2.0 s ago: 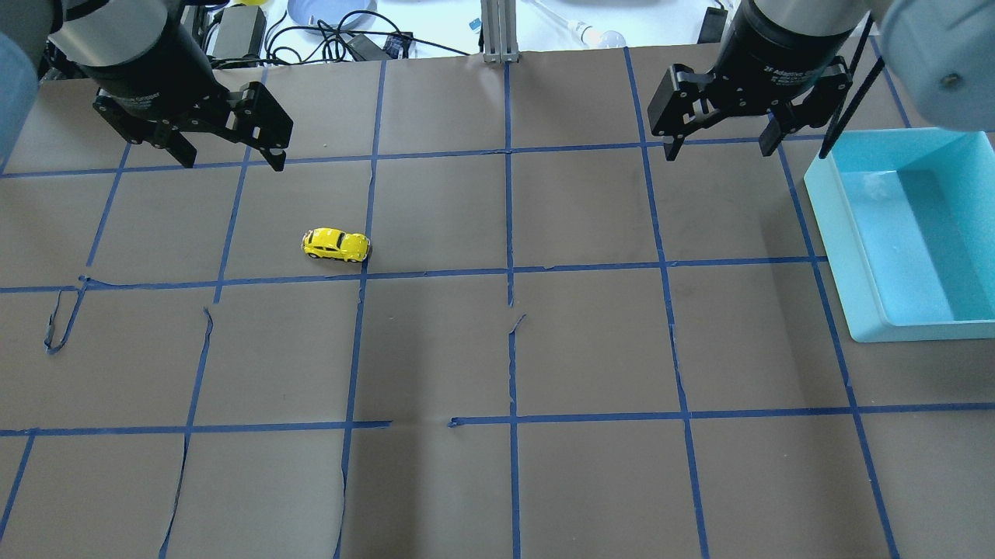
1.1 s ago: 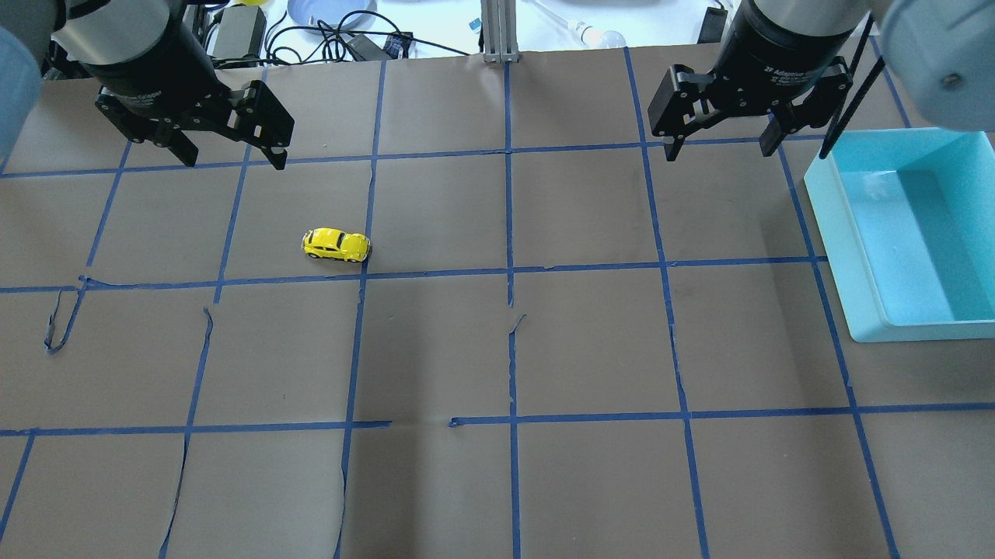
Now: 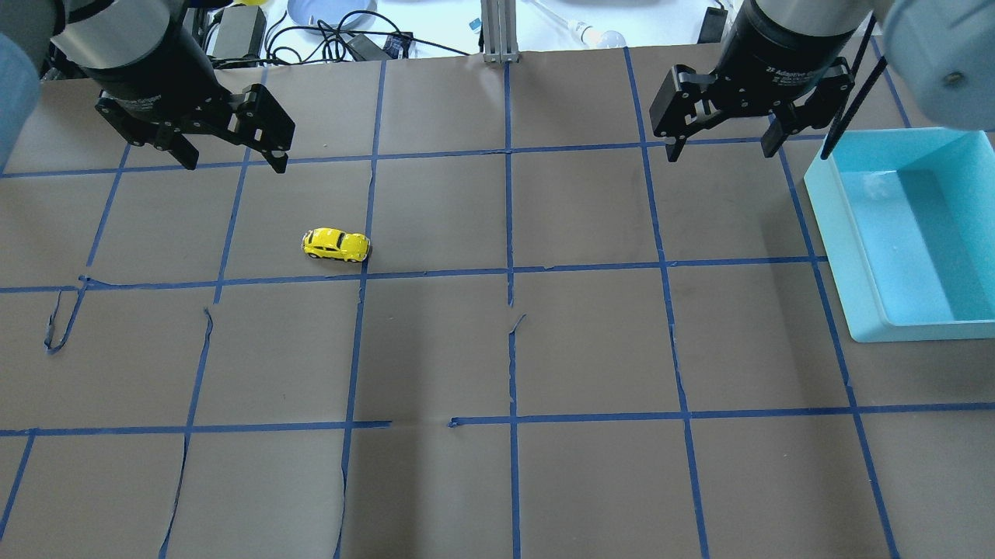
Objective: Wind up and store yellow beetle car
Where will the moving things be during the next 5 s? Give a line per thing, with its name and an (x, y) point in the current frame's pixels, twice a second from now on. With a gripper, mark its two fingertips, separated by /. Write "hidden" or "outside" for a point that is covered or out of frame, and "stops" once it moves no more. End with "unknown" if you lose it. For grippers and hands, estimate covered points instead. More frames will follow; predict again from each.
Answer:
robot's left gripper: (200, 164)/(281, 166) (209, 162)/(290, 166) (216, 163)/(295, 169) (224, 167)/(300, 178) (229, 171)/(302, 184) (267, 198)/(321, 226) (309, 217)/(338, 258) (316, 210)/(321, 257) (332, 211)/(319, 257) (344, 214)/(330, 257) (337, 220)/(324, 261)

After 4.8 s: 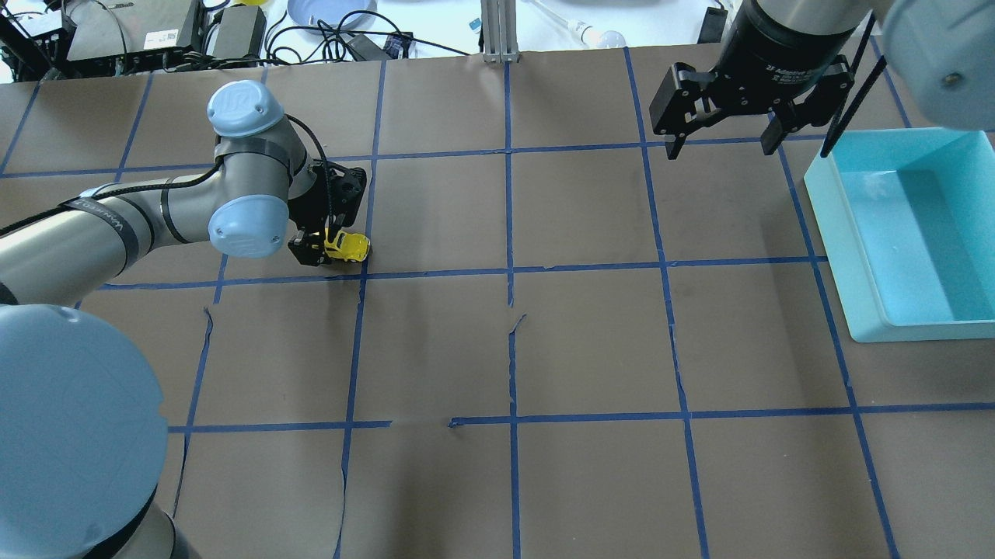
yellow beetle toy car: (336, 245) (336, 245) (336, 245) (334, 245) (333, 243) (326, 245) (308, 246) (284, 247) (254, 249) (243, 253) (342, 253)
robot's left gripper: (343, 217)/(329, 260) (334, 224)/(322, 264) (338, 228)/(328, 262) (336, 234)/(330, 255) (334, 231)/(330, 252) (329, 233)/(326, 254) (312, 235)/(310, 255) (284, 237)/(279, 257) (252, 241)/(247, 261) (240, 243)/(235, 265) (235, 224)/(226, 269)

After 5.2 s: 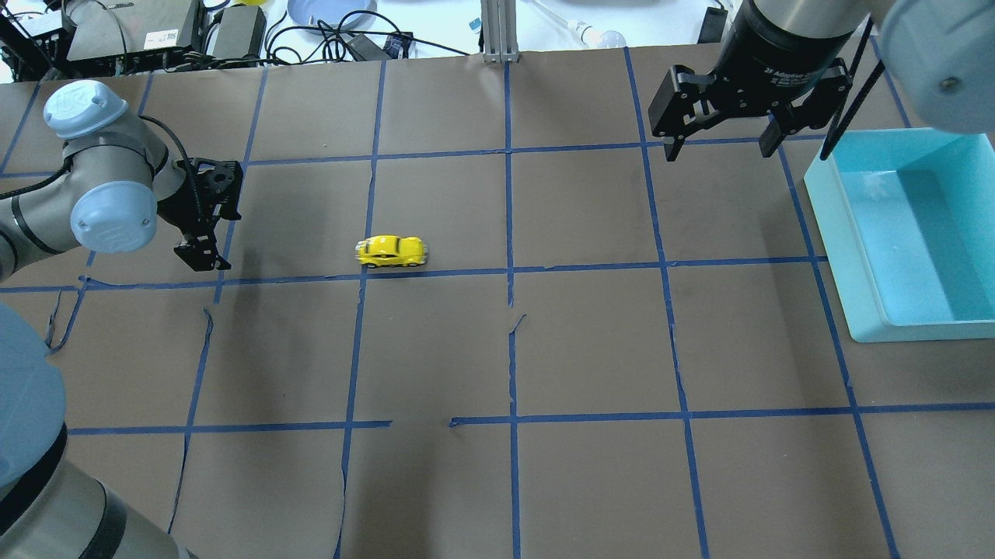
yellow beetle toy car: (390, 252) (614, 246) (774, 241) (774, 241) (774, 241) (774, 241) (774, 241) (774, 241) (774, 241) (774, 241) (773, 231)
robot's left gripper: (236, 221)/(227, 266) (256, 206)/(254, 252) (290, 175)/(309, 222) (276, 167)/(323, 203) (227, 184)/(302, 194) (212, 191)/(294, 188) (213, 172)/(295, 168) (210, 153)/(294, 150) stops
robot's right gripper: (672, 153)/(759, 150) (672, 154)/(760, 151) (673, 156)/(760, 152) (680, 161)/(768, 157) (738, 182)/(813, 154) (763, 227)/(810, 189) (769, 246)/(785, 199) (778, 229)/(769, 179) (786, 249)/(772, 203) (790, 262)/(774, 218) (781, 249)/(773, 226)

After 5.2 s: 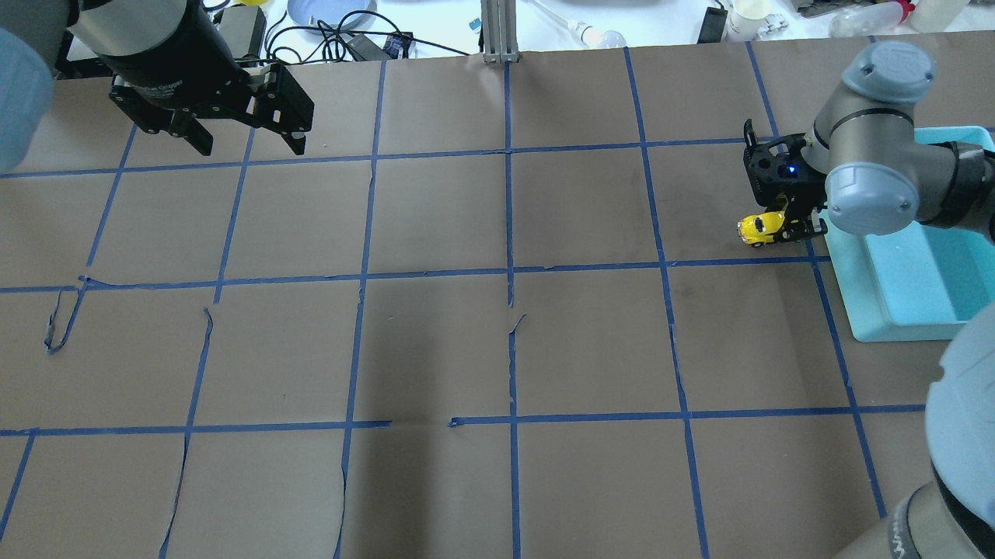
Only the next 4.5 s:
yellow beetle toy car: (773, 227) (796, 187) (883, 174) (902, 215) (919, 257) (911, 264) stops
robot's right gripper: (780, 237)/(772, 215) (792, 193)/(785, 169) (900, 189)/(892, 162) (941, 248)/(932, 223) (929, 265)/(920, 241) (952, 250)/(940, 203) (948, 191)/(950, 135) (827, 141)/(862, 91) (683, 151)/(751, 118) (663, 119)/(742, 100)

